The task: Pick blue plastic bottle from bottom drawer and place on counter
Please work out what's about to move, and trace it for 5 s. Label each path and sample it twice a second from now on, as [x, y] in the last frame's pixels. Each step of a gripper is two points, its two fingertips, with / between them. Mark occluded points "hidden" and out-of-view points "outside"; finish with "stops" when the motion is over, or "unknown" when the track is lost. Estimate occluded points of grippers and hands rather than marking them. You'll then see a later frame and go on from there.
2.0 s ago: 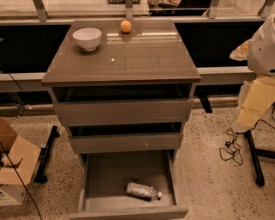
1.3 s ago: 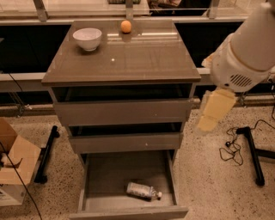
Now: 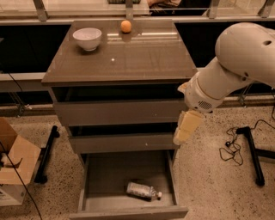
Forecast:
robot gripper with yellow fingers: [178, 143]/[175, 137] [163, 152]/[161, 145] [148, 161]/[147, 154] [143, 169]/[142, 163] [137, 171]/[138, 164] [139, 176]/[140, 169] [143, 183]/[144, 177] [139, 184]/[140, 177] [137, 187]/[139, 180] [135, 193]/[138, 185] [132, 196]/[135, 186]

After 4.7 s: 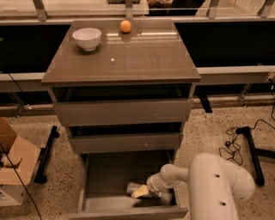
plastic bottle with blue and white label: [144, 191] [144, 191] [143, 190] [140, 191] [137, 186] [143, 170] [150, 152] [148, 135] [145, 115] [141, 92] [138, 78]
robot gripper with yellow fingers: [133, 196]/[136, 186] [132, 196]/[135, 186] [134, 194]/[138, 185] [134, 194]/[139, 185] [131, 189]/[137, 181] [137, 174]/[143, 165] [144, 158]/[152, 144] [144, 143]/[149, 126] [142, 124]/[145, 104] [139, 103]/[142, 82] [136, 89]/[139, 67]

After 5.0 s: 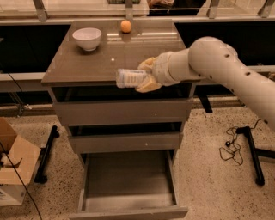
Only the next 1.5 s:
plastic bottle with blue and white label: [138, 78] [134, 69] [130, 62] [130, 56]
robot gripper with yellow fingers: [136, 89]/[139, 67] [133, 79]/[134, 58] [130, 71]/[130, 51] [130, 66]/[129, 45]

